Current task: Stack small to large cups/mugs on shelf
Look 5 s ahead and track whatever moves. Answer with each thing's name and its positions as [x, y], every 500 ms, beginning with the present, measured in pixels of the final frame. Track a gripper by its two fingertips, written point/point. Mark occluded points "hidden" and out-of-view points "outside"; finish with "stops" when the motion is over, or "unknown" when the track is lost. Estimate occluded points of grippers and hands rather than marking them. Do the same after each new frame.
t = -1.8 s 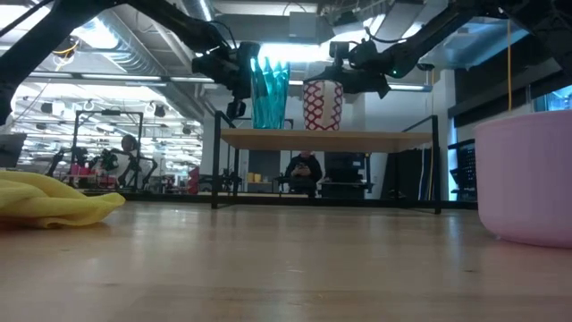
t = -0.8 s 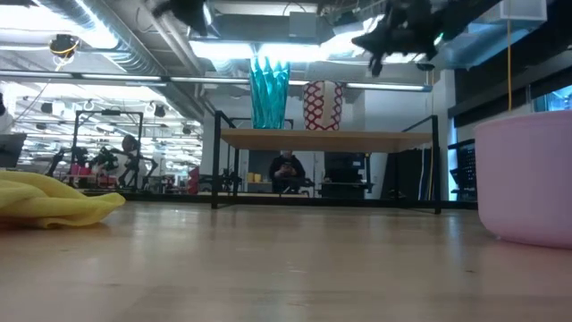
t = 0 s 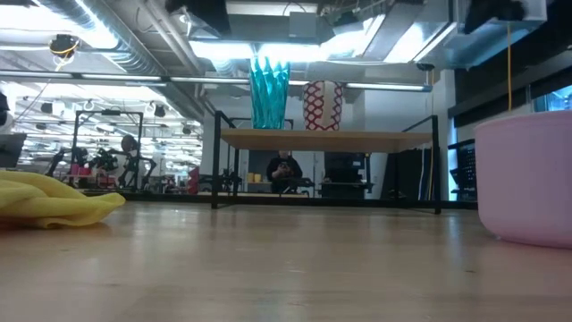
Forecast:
robot's left gripper: [228, 35]/[229, 35] [230, 37]/[230, 37] [233, 36]/[234, 36] [309, 8]/[310, 7] outside outside [329, 50]/[331, 48] [326, 44]/[327, 42] [342, 17]/[344, 14] [342, 15]/[344, 12] [300, 58]/[300, 57]
robot's right gripper: [462, 33]/[463, 34] [489, 45]/[489, 45] [524, 58]/[524, 59] [563, 1]/[562, 2] outside outside outside outside outside outside outside

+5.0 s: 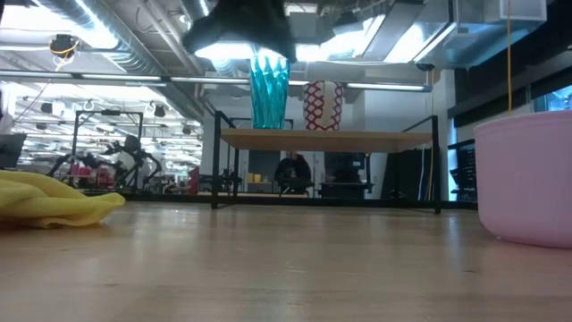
robot's left gripper: [300, 58]/[300, 57] [254, 80]/[254, 80] [245, 85]/[245, 85] [240, 88]/[240, 88] [236, 90]/[236, 90] [235, 90]/[235, 90] [214, 88]/[214, 88] [193, 90]/[196, 89] [188, 87]/[191, 86] [189, 85]/[191, 84] [185, 81]/[188, 80]
robot's right gripper: outside outside outside outside outside outside outside [549, 50]/[548, 68] [547, 109]/[546, 120] [544, 102]/[529, 115] [542, 124]/[519, 134]

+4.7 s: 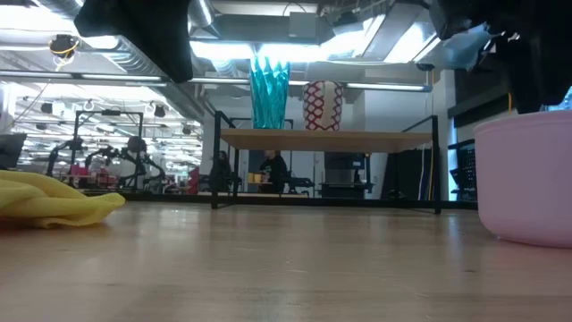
pink plastic mug: [533, 179] [533, 179] [533, 179] [533, 179] [490, 175] [505, 176] [493, 178] [437, 177] stops
robot's left gripper: [185, 82]/[187, 81] [186, 81]/[188, 80] [188, 81]/[190, 80] [188, 81]/[191, 80] [187, 82]/[189, 81] [186, 82]/[188, 81] [190, 81]/[192, 80] [191, 81]/[192, 80] [263, 69]/[265, 67] [307, 115]/[310, 113] [346, 79]/[350, 76]
robot's right gripper: [553, 104]/[530, 118] [539, 123]/[516, 133] [489, 123]/[472, 133] [521, 150]/[500, 159] [495, 152]/[495, 153] [514, 155]/[517, 156] [530, 122]/[539, 125] [508, 101]/[534, 111] [451, 65]/[467, 77] [486, 97]/[502, 108] [469, 94]/[484, 107]

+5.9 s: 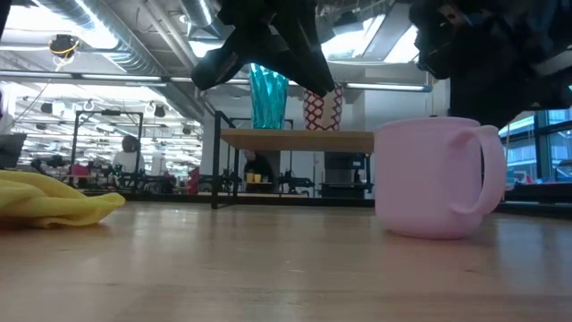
pink plastic mug: [436, 177] [430, 125] [424, 73] [403, 50] [376, 81] [384, 103] [385, 106] [385, 109] stops
robot's left gripper: [327, 93]/[330, 90] [326, 94]/[330, 91] [326, 93]/[329, 90] [326, 58]/[329, 55] [313, 26]/[315, 23] [311, 19]/[313, 16] [311, 21]/[314, 18] [311, 21]/[314, 18] [311, 21]/[314, 18] [311, 21]/[314, 18] outside
robot's right gripper: [453, 133]/[470, 146] [459, 152]/[463, 155] [442, 93]/[443, 94] [427, 42]/[428, 42] [394, 80]/[395, 80] [399, 96]/[400, 96] [400, 95]/[401, 95] [395, 93]/[401, 94] [394, 93]/[401, 95] [395, 92]/[402, 93] outside

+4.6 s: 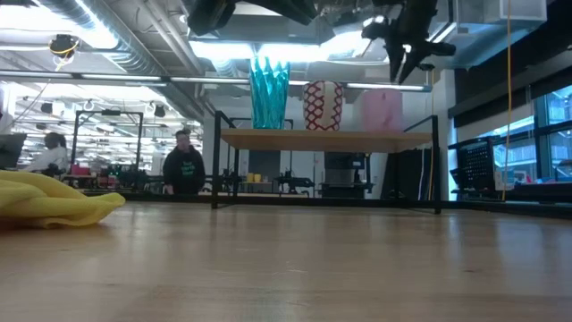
robot's left gripper: [311, 21]/[314, 18] outside outside outside outside [142, 18]/[140, 15] [146, 58]/[144, 55] stops
robot's right gripper: [392, 85]/[399, 86] outside outside outside outside outside [495, 8]/[482, 18] [501, 48]/[488, 57] [536, 38]/[519, 50] stops

